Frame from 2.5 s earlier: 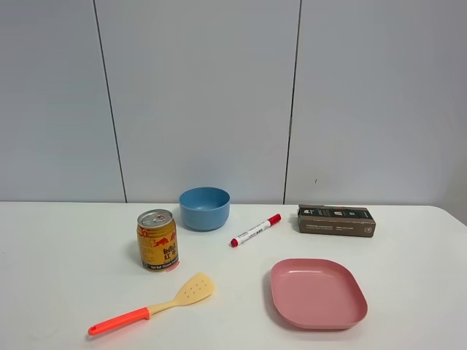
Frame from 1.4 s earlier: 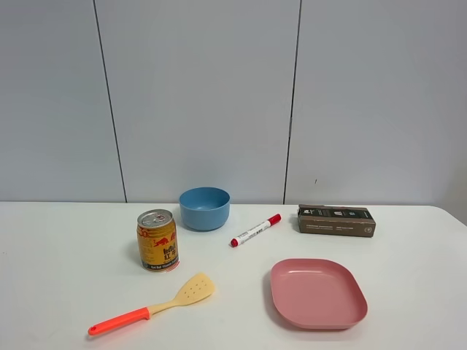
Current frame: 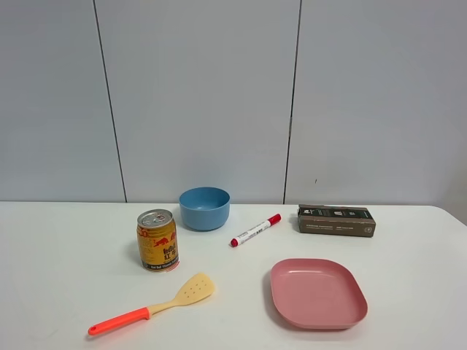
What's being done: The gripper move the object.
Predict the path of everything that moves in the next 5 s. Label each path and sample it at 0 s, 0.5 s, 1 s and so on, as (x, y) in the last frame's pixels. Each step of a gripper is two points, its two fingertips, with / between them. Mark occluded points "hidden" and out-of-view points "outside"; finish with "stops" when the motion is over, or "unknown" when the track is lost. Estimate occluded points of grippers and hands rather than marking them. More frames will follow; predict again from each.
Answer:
black robot gripper: outside outside (103, 136)/(39, 133) (133, 165)/(90, 164) (157, 191)/(128, 192) (168, 207)/(145, 209) (187, 219)/(165, 225) (186, 228)/(166, 237) (181, 235)/(161, 245) (174, 236)/(155, 246) (183, 241)/(165, 252)

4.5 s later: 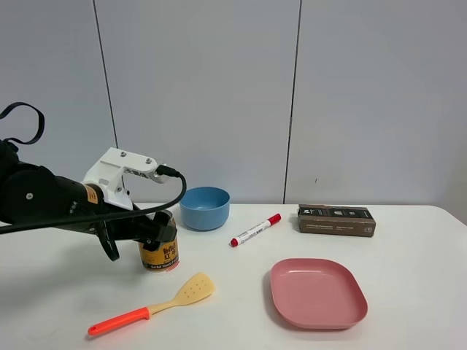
gold Red Bull can: (158, 241) (158, 241) (159, 240) (159, 238) (185, 224) (218, 206) (256, 205) (300, 228) (314, 251) (312, 272) (311, 280)
black robot gripper: (174, 236)/(155, 246) (183, 242)/(165, 252) (179, 243)/(162, 250) (177, 241)/(160, 248) (204, 228)/(185, 235) (238, 212)/(216, 219) (279, 216)/(256, 218) (331, 250)/(308, 241) (347, 277)/(325, 262) (343, 301)/(323, 283) (344, 305)/(323, 294)

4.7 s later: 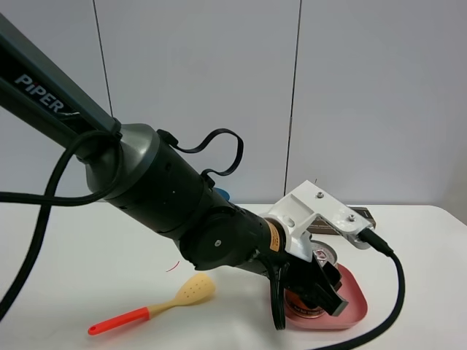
black robot gripper: (341, 309)/(323, 290) (346, 303)/(323, 297) (341, 271)/(317, 270) (334, 232)/(308, 235) (313, 192)/(286, 196) (235, 155)/(206, 150) (138, 134)/(114, 127) outside outside outside outside

